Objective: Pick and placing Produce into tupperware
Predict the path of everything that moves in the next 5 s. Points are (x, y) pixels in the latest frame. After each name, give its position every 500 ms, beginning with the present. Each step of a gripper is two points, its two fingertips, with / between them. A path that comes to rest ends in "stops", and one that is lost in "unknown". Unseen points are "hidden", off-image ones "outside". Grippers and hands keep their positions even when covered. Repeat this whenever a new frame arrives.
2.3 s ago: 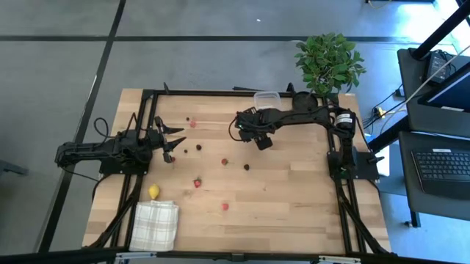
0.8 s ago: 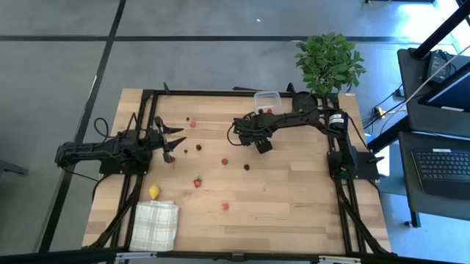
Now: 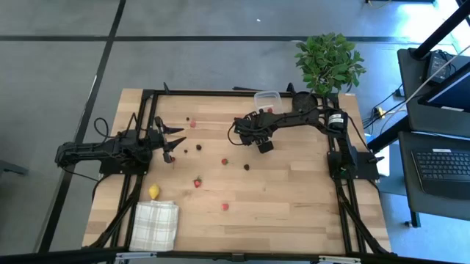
robot's right gripper: (259, 136)/(256, 129) (259, 136)/(256, 130) (258, 135)/(256, 131) (258, 135)/(257, 130) (253, 126)/(251, 122) (262, 111)/(261, 106) (267, 106)/(268, 102) (269, 113)/(269, 109) stops

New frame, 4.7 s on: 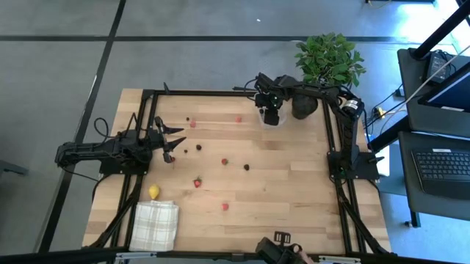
robot's right gripper: (268, 114)/(269, 109) (271, 114)/(272, 109) (260, 99)/(262, 93) (233, 102)/(234, 93) (230, 115)/(231, 102) (236, 117)/(240, 106) (237, 118)/(242, 109) (239, 122)/(243, 114) (238, 122)/(242, 114) (239, 120)/(241, 116) (241, 119)/(242, 118)

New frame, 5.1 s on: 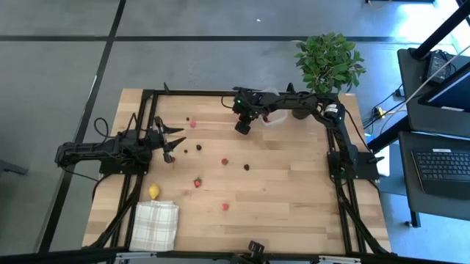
clear plastic tupperware: (272, 106) (272, 107) (272, 107) (272, 107) (271, 109) (268, 113) (263, 115) stops
robot's right gripper: (241, 120)/(242, 118) (238, 118)/(238, 117) (245, 111)/(245, 110) (271, 110)/(271, 109) (274, 121)/(274, 120) (260, 125)/(260, 124) (257, 126)/(257, 124) (256, 125)/(257, 124) (257, 128)/(260, 123) (254, 120)/(257, 113) (244, 140)/(243, 132)

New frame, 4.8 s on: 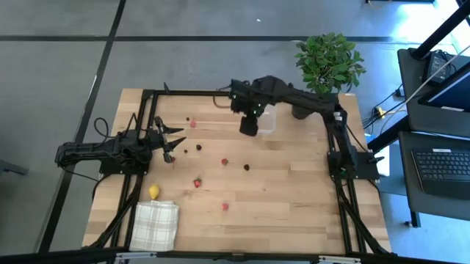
robot's right gripper: (246, 124)/(248, 117) (242, 160)/(240, 151) (245, 174)/(243, 166) (247, 173)/(245, 165) (247, 172)/(246, 167) (248, 172)/(246, 167) (248, 172)/(247, 167) (251, 150)/(249, 144) (254, 112)/(255, 106) (259, 110)/(260, 105) (259, 115)/(259, 110)

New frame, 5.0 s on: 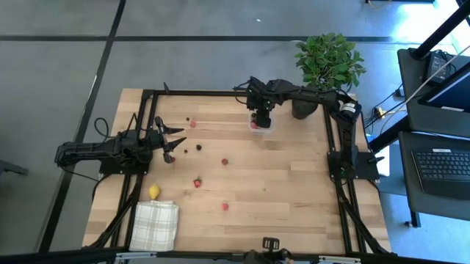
robot's right gripper: (259, 115)/(259, 110) (260, 121)/(260, 117) (261, 122)/(261, 117) (261, 123)/(262, 117) (261, 123)/(262, 117) (260, 115)/(261, 109) (246, 134)/(245, 128) (234, 154)/(234, 147) (230, 162)/(230, 156) (231, 166)/(231, 161) (231, 163)/(232, 161)

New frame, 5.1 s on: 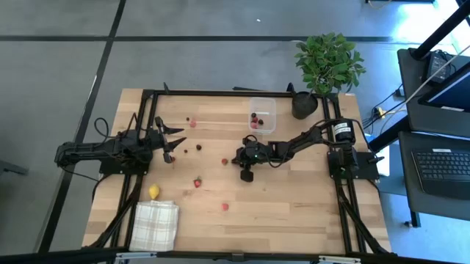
small red strawberry: (225, 161) (226, 160) (233, 150) (252, 116) (260, 107) hidden hidden hidden hidden hidden hidden
robot's right gripper: (231, 163)/(232, 161) (232, 162)/(232, 162) (239, 154)/(239, 154) (258, 115)/(258, 115) (267, 106)/(267, 106) (266, 118)/(266, 118) (266, 118)/(266, 118) (266, 118)/(266, 118) (265, 119)/(266, 117) (264, 117)/(265, 115) (248, 122)/(248, 119)

